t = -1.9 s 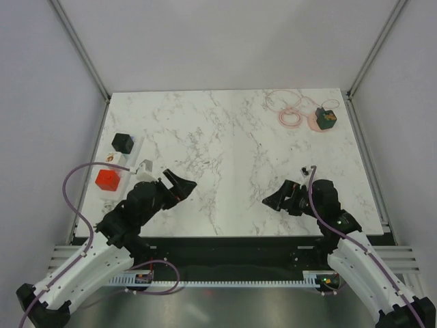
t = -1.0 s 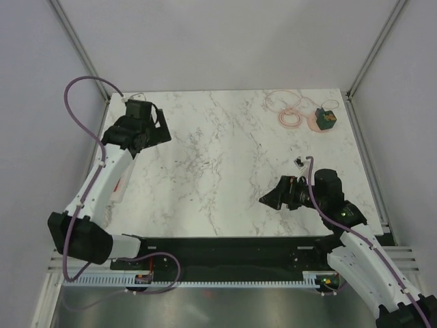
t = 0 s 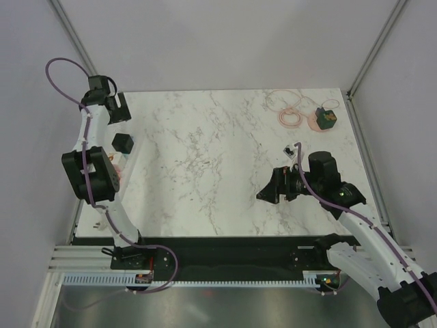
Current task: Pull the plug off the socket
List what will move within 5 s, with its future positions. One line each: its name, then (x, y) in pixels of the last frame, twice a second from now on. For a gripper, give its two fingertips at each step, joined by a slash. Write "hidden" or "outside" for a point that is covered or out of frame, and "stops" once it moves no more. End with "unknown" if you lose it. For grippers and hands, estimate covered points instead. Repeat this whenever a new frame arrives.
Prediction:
black cube plug: (123, 143) (123, 143) (124, 143) (126, 143) (133, 144) (153, 156) (162, 167) (165, 171) stops
white cube plug: (115, 161) (115, 161) (115, 161) (116, 161) (120, 161) (134, 168) (141, 175) (144, 178) stops
red cube plug: (107, 180) (107, 180) (107, 180) (108, 180) (109, 179) (117, 181) (121, 185) stops
white power strip: (122, 169) (122, 169) (123, 169) (124, 169) (127, 169) (139, 177) (147, 184) (150, 187) stops
robot's left gripper: (103, 126)/(124, 120) (102, 123)/(109, 119) (105, 141)/(110, 136) (109, 147)/(114, 142) (121, 154)/(125, 149) (145, 159)/(150, 155) (162, 165)/(170, 159) (154, 151)/(169, 144) (155, 165)/(172, 159) (158, 173)/(175, 167) (155, 170)/(172, 164)
robot's right gripper: (257, 196)/(271, 190) (258, 194)/(273, 190) (260, 195)/(275, 190) (260, 196)/(275, 190) (260, 195)/(275, 190) (259, 193)/(274, 190) (257, 195)/(272, 193) (254, 193)/(269, 192) (258, 186)/(275, 188) (260, 189)/(279, 189) (260, 190)/(278, 190)

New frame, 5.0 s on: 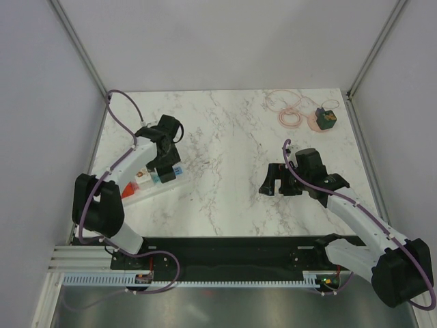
black cube plug: (166, 172) (166, 172) (166, 172) (179, 182) (184, 187) (184, 187) (184, 187) (184, 187) (182, 189) (182, 188) (181, 181)
white cube plug: (144, 179) (144, 179) (144, 179) (157, 184) (161, 186) stops
red cube plug: (123, 187) (123, 187) (123, 187) (138, 185) (141, 185) (141, 185) (141, 185) (141, 186) hidden (139, 187) (139, 187)
white power strip: (151, 188) (151, 188) (151, 188) (161, 191) (165, 193) stops
robot's left gripper: (155, 170)/(171, 164) (156, 169)/(170, 164) (157, 169)/(171, 165) (171, 176)/(186, 175) (177, 185)/(195, 185) (178, 185)/(193, 186) (178, 186)/(193, 186) (178, 186)/(193, 186) (175, 189)/(190, 189) (175, 186)/(191, 186) (174, 180)/(190, 180)
robot's right gripper: (260, 190)/(278, 190) (259, 191)/(277, 190) (252, 188)/(269, 188) (239, 192)/(255, 192) (215, 194)/(229, 193) (203, 193)/(209, 193) (200, 192)/(203, 191) (198, 192)/(200, 192) (196, 194)/(197, 194) stops

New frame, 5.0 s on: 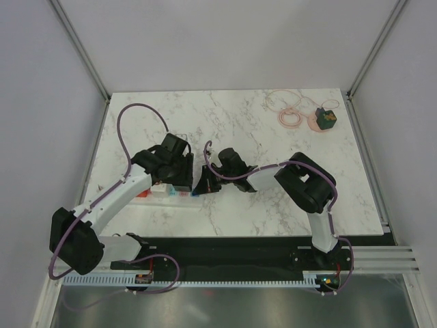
black cube plug: (182, 182) (175, 165) hidden hidden hidden hidden hidden (196, 143) stops
robot's left gripper: (175, 180)/(191, 181) (166, 164)/(182, 162) (179, 152)/(194, 150) (190, 141)/(204, 141) (191, 136)/(205, 136) (192, 133)/(206, 133) (190, 136)/(203, 135) (184, 138)/(204, 137) (168, 139)/(189, 136) (151, 167)/(171, 163) (152, 179)/(171, 175)
robot's right gripper: (195, 194)/(195, 194) (196, 190)/(197, 190) (217, 168)/(220, 167) (232, 181)/(235, 181) (234, 182)/(237, 182) (234, 182)/(237, 182) (234, 182)/(237, 182) (234, 184)/(237, 184) (233, 187)/(236, 187) (219, 191)/(223, 190) (216, 193)/(220, 192)

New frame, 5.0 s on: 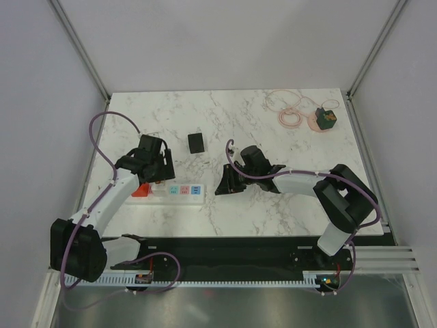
white cube plug: (159, 186) (159, 186) (163, 187) (174, 189) (178, 190) (179, 190) (179, 190) (179, 190) (180, 184) (180, 180) hidden
red cube plug: (139, 186) (139, 186) (143, 186) (156, 186) stops
white power strip: (164, 194) (164, 194) (168, 195) (179, 198) (183, 199) stops
robot's left gripper: (152, 179)/(171, 175) (153, 182)/(169, 179) (157, 182)/(172, 180) (171, 184)/(186, 184) (173, 185)/(190, 184) (175, 185)/(190, 185) (175, 185)/(190, 185) (174, 187)/(189, 188) (175, 185)/(190, 185) (175, 174)/(190, 175) (173, 155)/(188, 154)
robot's right gripper: (216, 193)/(220, 192) (215, 193)/(219, 192) (215, 194)/(218, 193) (212, 196)/(216, 195) (203, 198)/(207, 197) stops

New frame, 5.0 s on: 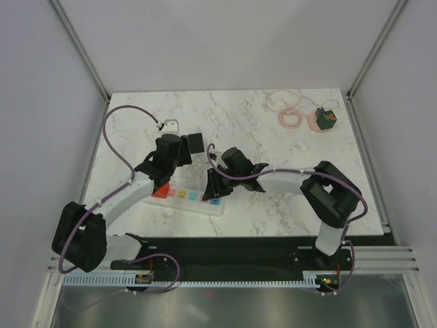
red cube plug: (158, 188) (158, 188) (158, 188) (158, 188) (158, 188) (158, 188) (158, 188) (159, 188) (161, 189) (171, 190) (174, 191)
white power strip: (183, 200) (183, 200) (183, 200) (183, 200) (183, 200) (183, 200) (183, 200) (184, 199) (187, 196) (196, 199) (199, 202)
robot's left gripper: (174, 153)/(188, 151) (172, 145)/(185, 143) (174, 145)/(187, 142) (174, 141)/(187, 138) (167, 141)/(185, 135) (153, 153)/(173, 145) (148, 177)/(169, 171) (149, 186)/(169, 180) (154, 187)/(170, 182) (164, 187)/(180, 183) (168, 188)/(183, 185)
robot's right gripper: (204, 198)/(208, 197) (210, 188)/(215, 186) (215, 194)/(220, 192) (215, 194)/(220, 192) (213, 196)/(218, 194) (209, 199)/(214, 197) (206, 200)/(211, 198) (205, 200)/(210, 199) (205, 201)/(210, 199) (205, 202)/(210, 200) (198, 198)/(203, 197)

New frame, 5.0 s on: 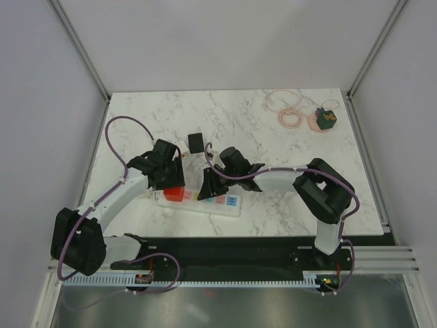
red cube plug: (173, 191) (176, 192) (176, 193) (174, 194) (175, 188) (172, 180) hidden hidden hidden hidden hidden
robot's left gripper: (167, 187)/(183, 185) (170, 188)/(186, 185) (169, 188)/(185, 186) (167, 191)/(182, 189) (167, 189)/(182, 186) (163, 176)/(178, 173) (155, 159)/(169, 153) (156, 151)/(168, 145) (161, 145)/(174, 140) (164, 141)/(177, 137) (165, 144)/(178, 140)
robot's right gripper: (199, 198)/(203, 197) (194, 198)/(199, 197) (194, 198)/(198, 197) (192, 199)/(197, 198) (192, 199)/(197, 198) (192, 199)/(197, 198) (190, 195)/(196, 193) (201, 180)/(207, 178) (209, 190)/(215, 189) stops

